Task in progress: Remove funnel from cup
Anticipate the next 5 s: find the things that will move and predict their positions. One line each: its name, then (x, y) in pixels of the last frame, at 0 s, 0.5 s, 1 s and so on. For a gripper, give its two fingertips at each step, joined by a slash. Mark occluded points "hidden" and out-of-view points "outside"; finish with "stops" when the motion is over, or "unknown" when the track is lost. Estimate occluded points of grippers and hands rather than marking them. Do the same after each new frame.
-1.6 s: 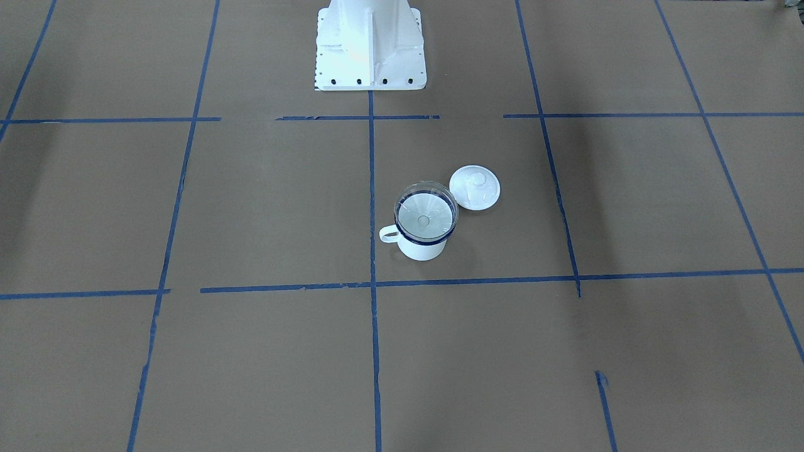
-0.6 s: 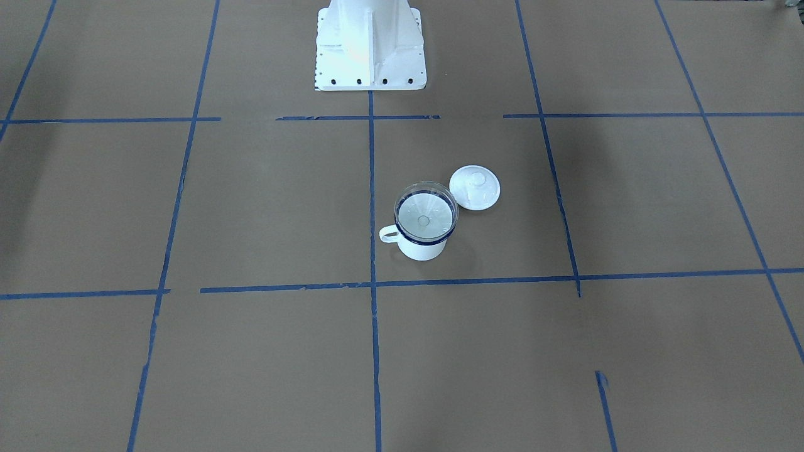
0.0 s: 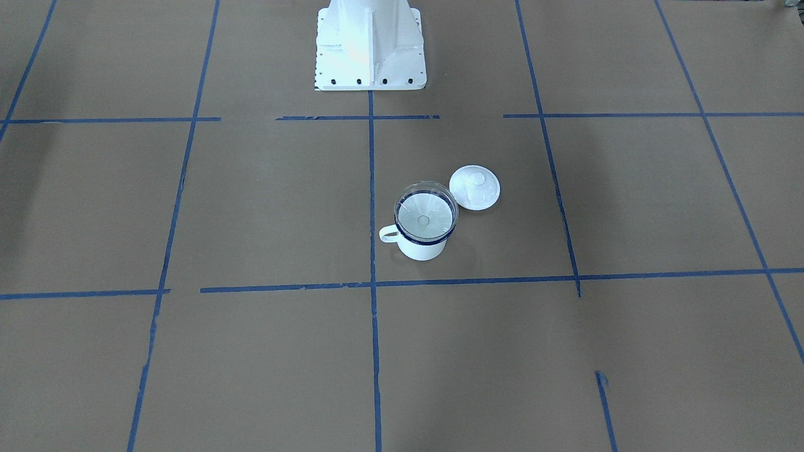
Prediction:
clear plastic funnel: (426, 216) (426, 216) (426, 216) (426, 216) (426, 216) (426, 216) (428, 215) (431, 214) (444, 217) (459, 222) (487, 284)
robot's left gripper: outside (685, 251)/(629, 243) (484, 223)/(432, 232) (431, 221)/(383, 236) (424, 215)/(380, 229) (408, 224)/(396, 227) (404, 226)/(401, 227) (403, 221)/(401, 222) (413, 190)/(411, 191) (426, 211)/(424, 212) (460, 307)/(459, 309)

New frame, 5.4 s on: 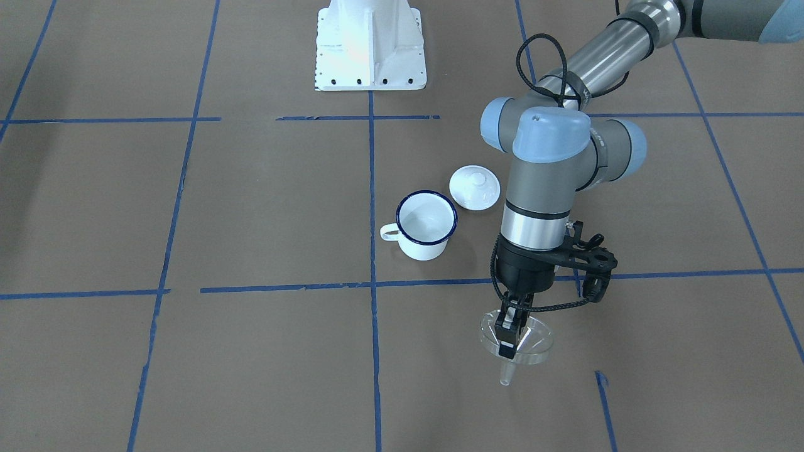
robot's left gripper: (507, 353)/(506, 355) (511, 363)/(511, 365) (506, 358)/(505, 360) (502, 353)/(502, 355) (493, 320)/(472, 340) (502, 223)/(457, 233) (511, 169)/(463, 174) (504, 186)/(462, 190) (507, 194)/(466, 198) (502, 190)/(461, 192) (493, 184)/(458, 185)

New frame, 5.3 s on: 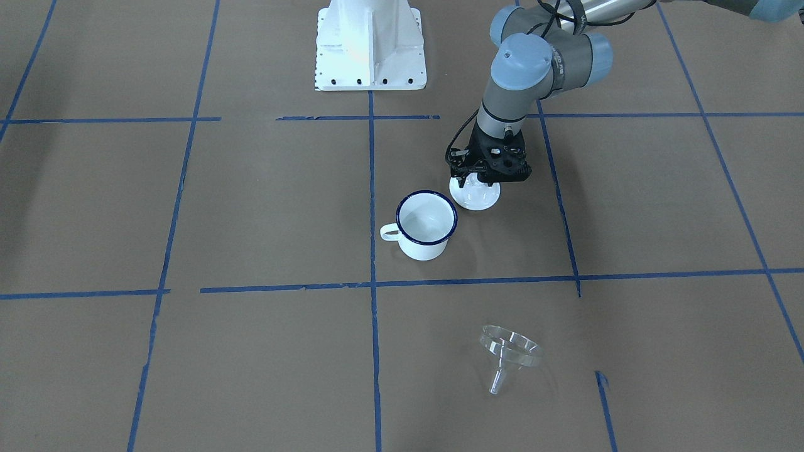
white round lid: (475, 187) (475, 187) (475, 187) (468, 183) (458, 178) (446, 188) (435, 210) (432, 210) stops
robot's left gripper: (489, 184)/(461, 185) (492, 184)/(466, 186) (487, 184)/(469, 185) (486, 168)/(470, 169) (473, 150)/(455, 152) (457, 184)/(438, 189) (446, 209)/(427, 215) (446, 214)/(428, 219) (441, 207)/(423, 212) (440, 203)/(422, 207) (442, 201)/(424, 205)

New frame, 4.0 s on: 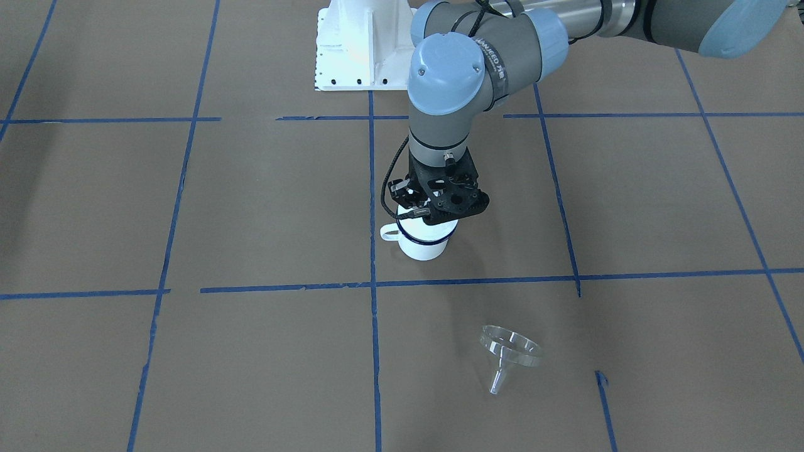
robot's left gripper: (441, 207)/(423, 212) (440, 203)/(422, 207) (442, 201)/(424, 205) (436, 201)/(419, 205) (436, 202)/(419, 206) (437, 203)/(420, 207) (439, 206)/(421, 210) (438, 213)/(421, 217) (443, 210)/(415, 217) (506, 201)/(453, 203) (719, 220)/(656, 211)

